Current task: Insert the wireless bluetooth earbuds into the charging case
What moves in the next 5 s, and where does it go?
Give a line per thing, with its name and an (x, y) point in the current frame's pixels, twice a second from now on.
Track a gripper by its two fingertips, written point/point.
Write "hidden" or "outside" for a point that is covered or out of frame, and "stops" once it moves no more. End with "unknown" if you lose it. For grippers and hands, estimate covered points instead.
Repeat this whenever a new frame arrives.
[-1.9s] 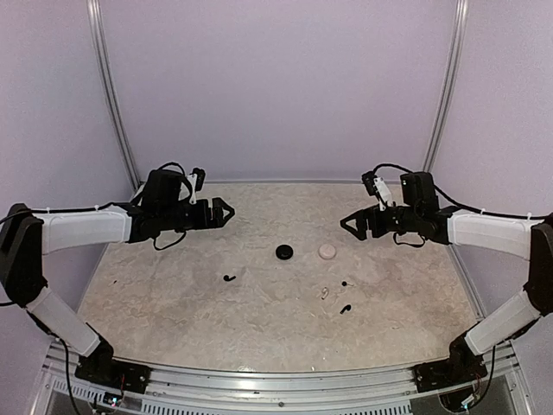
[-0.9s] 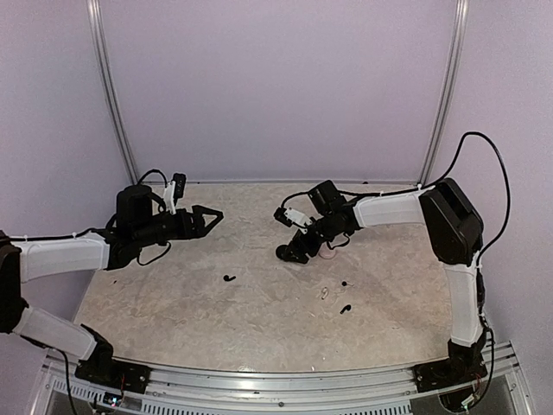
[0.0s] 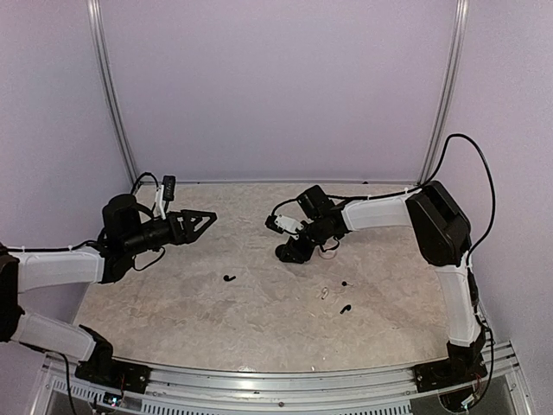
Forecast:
black round charging case: (283, 252) (281, 250) (284, 240) (293, 252) (293, 270) (292, 282) (293, 290) (294, 295) (287, 276) (280, 244) (288, 244)
robot's left gripper: (200, 216)/(214, 216) (203, 215)/(216, 215) (226, 237)/(244, 261) (246, 251)/(260, 292) (270, 262)/(276, 300) (280, 276)/(282, 309) (296, 283)/(296, 308) (297, 292)/(296, 305) (290, 282)/(290, 293) (271, 231)/(273, 241) (284, 237)/(286, 245)
robot's right gripper: (282, 260)/(288, 248) (281, 258)/(287, 248) (286, 247)/(290, 239) (298, 259)/(297, 253) (301, 280)/(296, 276) (300, 289)/(293, 287) (302, 296)/(293, 294) (302, 302)/(295, 301) (312, 279)/(298, 268) (321, 260)/(316, 235) (305, 259)/(300, 241)

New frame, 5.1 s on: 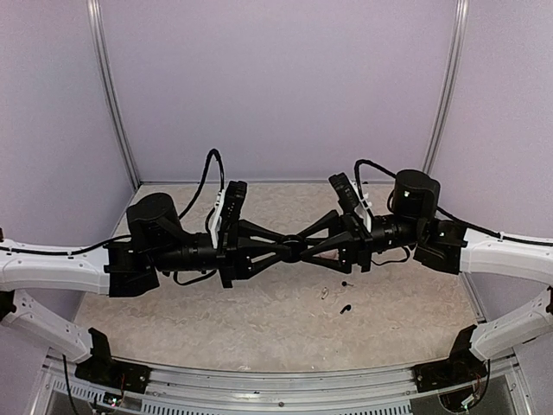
robot's left gripper: (288, 242)/(289, 250) (290, 245)/(291, 253) (290, 245)/(291, 253) (290, 241)/(292, 250) (291, 241)/(292, 250) (287, 231)/(291, 250) (285, 223)/(290, 240) (277, 214)/(284, 232) (290, 231)/(296, 250) (284, 219)/(291, 233) (289, 237)/(295, 259)
robot's right gripper: (302, 257)/(297, 240) (298, 261)/(293, 247) (297, 264)/(291, 247) (296, 265)/(290, 249) (295, 263)/(291, 251) (294, 261)/(292, 253) (295, 265)/(293, 258) (297, 263)/(295, 255) stops

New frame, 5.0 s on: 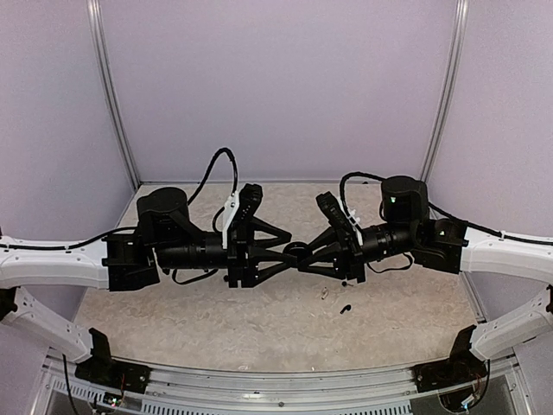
black round charging case: (297, 254) (299, 250) (299, 249) (302, 246) (328, 232) (354, 217) (367, 210) stops
robot's left gripper: (289, 237)/(295, 259) (288, 235)/(294, 251) (284, 227)/(290, 242) (281, 221)/(289, 236) (269, 216)/(279, 230) (332, 286)/(340, 299) (343, 305)/(350, 316) (344, 305)/(350, 315) (340, 306)/(341, 308) (315, 307)/(316, 308) (265, 308)/(266, 310)
robot's right gripper: (298, 266)/(297, 259) (299, 263)/(299, 255) (300, 264)/(299, 256) (303, 263)/(302, 255) (329, 244)/(330, 239) (360, 223)/(361, 219) (365, 221)/(367, 217) stops

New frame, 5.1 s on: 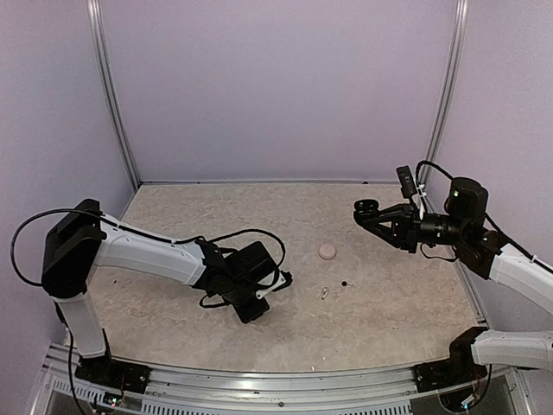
black round charging case: (366, 212) (365, 214) (365, 216) (365, 218) (364, 220) (359, 227) (343, 244) (330, 248) (319, 246) stops
black earbud: hidden hidden hidden hidden hidden hidden (268, 265) (282, 248) (300, 241) hidden hidden
robot's left gripper: (258, 308)/(261, 312) (259, 294)/(266, 306) (263, 303)/(268, 311) (264, 305)/(266, 310) (259, 307)/(261, 310) (266, 271)/(268, 273) (265, 272)/(267, 274) (282, 239)/(284, 241) (297, 228)/(299, 231) (310, 234)/(311, 237) (315, 238)/(317, 241)
robot's right gripper: (365, 223)/(366, 220) (364, 225)/(365, 221) (364, 228)/(365, 225) (364, 229)/(365, 225) (364, 228)/(365, 224) (358, 237)/(359, 233) (344, 254)/(344, 250) (330, 261)/(330, 254) (316, 261)/(316, 252) (312, 260)/(314, 251) (311, 258)/(313, 249)

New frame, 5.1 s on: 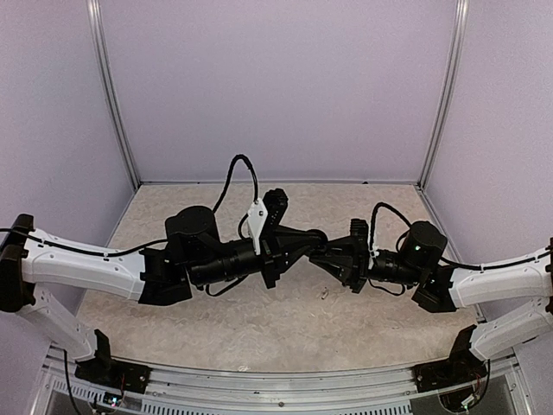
black round charging case: (315, 244) (317, 241) (317, 240) (319, 236) (318, 237) (317, 241) (313, 250) (308, 260) (306, 263) stops
robot's left gripper: (315, 238)/(317, 240) (316, 235)/(317, 238) (317, 237)/(319, 240) (313, 233)/(316, 237) (309, 232)/(317, 242) (293, 232)/(306, 252) (283, 226)/(296, 259) (295, 239)/(306, 275) (297, 241)/(307, 276) (299, 242)/(310, 275) (300, 244)/(311, 276)
robot's right gripper: (311, 258)/(313, 249) (312, 255)/(314, 246) (313, 254)/(315, 245) (314, 250)/(317, 241) (314, 251)/(317, 242) (314, 253)/(316, 244) (311, 270)/(312, 261) (308, 276)/(308, 267) (307, 281)/(306, 272) stops

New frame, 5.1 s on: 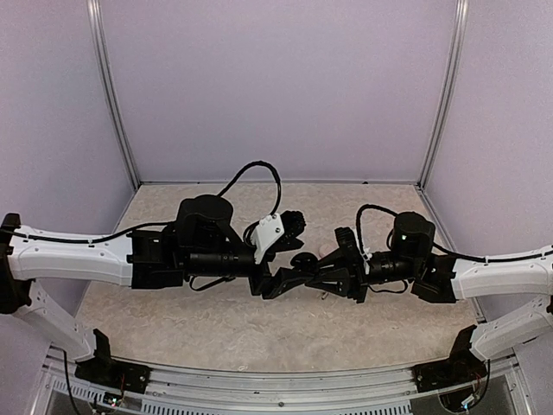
black round charging case: (304, 266) (303, 268) (303, 268) (303, 268) (303, 268) (310, 259) (319, 249) stops
robot's left gripper: (301, 245)/(311, 276) (304, 248)/(314, 277) (307, 250)/(315, 277) (311, 251)/(317, 277) (312, 249)/(318, 276) (294, 229)/(302, 260) (221, 228)/(242, 231) (204, 262)/(223, 255) (217, 266)/(238, 260) (213, 272)/(234, 269) (211, 275)/(231, 275)
robot's right gripper: (306, 282)/(305, 273) (304, 285)/(303, 275) (305, 285)/(304, 276) (304, 285)/(303, 275) (304, 285)/(303, 275) (311, 271)/(310, 262) (320, 260)/(320, 252) stops

